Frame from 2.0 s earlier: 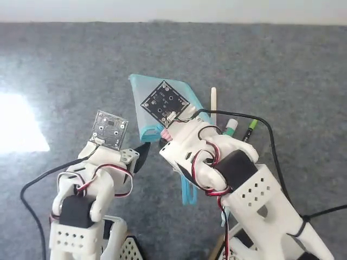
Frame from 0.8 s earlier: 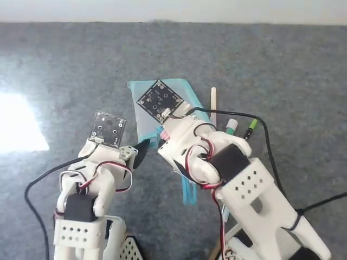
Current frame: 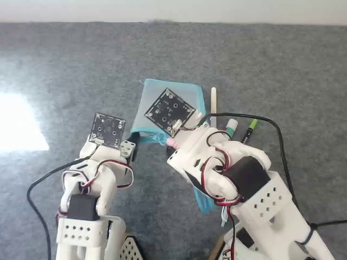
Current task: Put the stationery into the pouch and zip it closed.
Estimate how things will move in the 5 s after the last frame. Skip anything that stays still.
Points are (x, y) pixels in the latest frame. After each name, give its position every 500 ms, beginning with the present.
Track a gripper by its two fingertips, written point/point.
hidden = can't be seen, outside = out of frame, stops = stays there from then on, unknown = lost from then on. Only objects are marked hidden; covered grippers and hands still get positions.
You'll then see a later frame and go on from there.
blue-trimmed mesh zipper pouch: (170, 112) (151, 109) (145, 108) (141, 108) (128, 105) (123, 104) stops
green and white glue stick: (226, 138) hidden hidden hidden (226, 138) (226, 138) (226, 138) (227, 133) (229, 123) (228, 143) hidden
left gripper: (115, 132)/(138, 132) (110, 128)/(116, 128) (105, 128)/(110, 127) (103, 128)/(108, 127) (94, 128)/(100, 127) (91, 128)/(97, 127) stops
right gripper: (169, 147)/(175, 140) (188, 137)/(194, 131) (191, 134)/(196, 128) (196, 135)/(203, 128) (214, 134)/(227, 127) (222, 134)/(238, 130) (222, 133)/(235, 133) (223, 130)/(235, 130) (226, 125)/(238, 122) (221, 138)/(234, 136) (221, 162)/(237, 159)

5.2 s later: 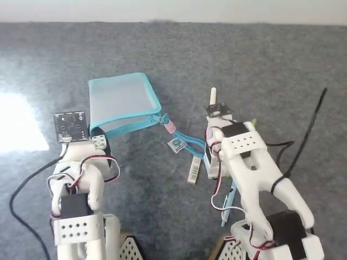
light blue pen: (232, 191) (230, 191) (232, 190) (234, 185) (237, 149) hidden (258, 168) (254, 156) (240, 142) (197, 152) (165, 141)
green and black marker: (242, 148) (242, 148) (240, 148) (234, 147) stops
left gripper: (91, 128)/(97, 127) (91, 128)/(97, 127) (91, 128)/(97, 127) (91, 128)/(97, 127) (91, 128)/(97, 127) (91, 128)/(97, 127) (91, 128)/(97, 127) (91, 128)/(97, 127) (92, 128)/(98, 127) (98, 126)/(104, 125) (100, 126)/(106, 125)
right gripper: (222, 172)/(240, 170) (229, 172)/(240, 171) (232, 170)/(240, 169) (231, 164)/(239, 162) (230, 134)/(239, 131) (234, 144)/(246, 139) (251, 166)/(262, 161) (251, 161)/(259, 159) (237, 149)/(245, 146) (200, 159)/(205, 153) (170, 148)/(176, 142)

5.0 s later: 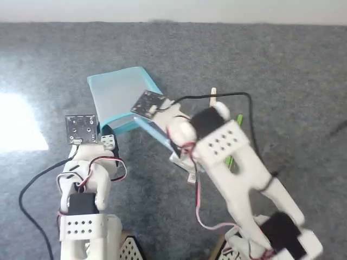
blue-trimmed mesh zipper pouch: (125, 100) (124, 99) (122, 98) (119, 97) (126, 99) stops
light blue pen: (165, 141) (152, 121) (134, 108) (127, 110) hidden hidden hidden hidden hidden hidden hidden
green and black marker: (233, 145) (233, 145) (233, 145) (233, 145) hidden (233, 145) (233, 145) (233, 145) (233, 148) (233, 152) (227, 148)
left gripper: (100, 126)/(106, 125) (101, 127)/(107, 126) (103, 127)/(109, 126) (108, 126)/(114, 126) (108, 128)/(114, 128) stops
right gripper: (170, 148)/(176, 142) (155, 128)/(160, 121) (133, 112)/(139, 105) (131, 114)/(141, 103) (174, 111)/(187, 100) (223, 132)/(238, 127) (227, 142)/(239, 140) (227, 145)/(238, 143) (228, 148)/(237, 146) (230, 151)/(236, 149) (223, 147)/(230, 145)

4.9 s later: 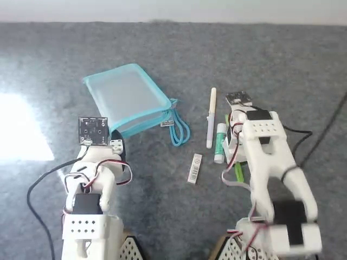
blue-trimmed mesh zipper pouch: (127, 100) (127, 100) (127, 100) (127, 100) (127, 100) (127, 100) (127, 100) (127, 99) (119, 94) (125, 98) (125, 98)
green and black marker: (234, 149) (199, 145) (164, 141) (165, 142) (169, 149) (166, 146) (165, 147) (160, 125) (140, 106) (130, 101) (126, 88)
right gripper: (230, 148)/(237, 146) (195, 145)/(201, 142) (160, 143)/(165, 138) (161, 143)/(166, 138) (164, 150)/(169, 145) (162, 147)/(167, 141) (162, 149)/(167, 144) (156, 126)/(161, 120) (137, 109)/(147, 101) (155, 98)/(168, 88) (208, 131)/(224, 125)

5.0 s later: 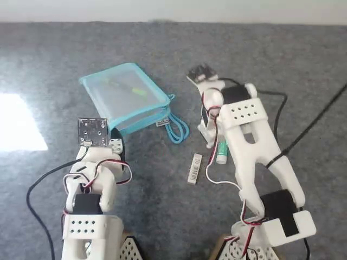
green and black marker: (126, 88) (126, 87) (126, 87) (126, 87) (126, 87) (126, 87) (126, 87) (119, 84) stops
green and white glue stick: (223, 144) (223, 144) (223, 143) (200, 140) (172, 138) (151, 130) (139, 114) (133, 106) (105, 92) stops
right gripper: (208, 131)/(224, 125) (216, 141)/(232, 139) (216, 145)/(228, 143) (196, 145)/(206, 142) (172, 144)/(180, 139) (152, 138)/(160, 131) (139, 121)/(147, 114) (133, 110)/(143, 100) (147, 101)/(161, 90) (196, 115)/(211, 108) (206, 126)/(221, 123)

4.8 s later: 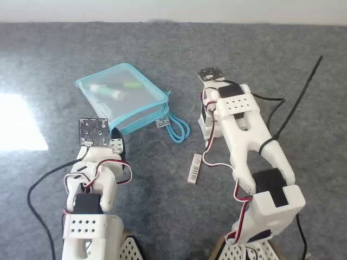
cream and lavender pen: (211, 118) (211, 118) (212, 118) (212, 119) (212, 121) (194, 128) (176, 136) (158, 131) (144, 110) (140, 105) (137, 106)
right gripper: (207, 127)/(221, 123) (206, 125)/(220, 123) (207, 126)/(217, 125) (209, 128)/(216, 126) (211, 128)/(219, 125) (196, 136)/(202, 132) (180, 145)/(186, 139) (164, 140)/(169, 134) (149, 118)/(156, 111) (153, 101)/(165, 92) (175, 133)/(188, 124)

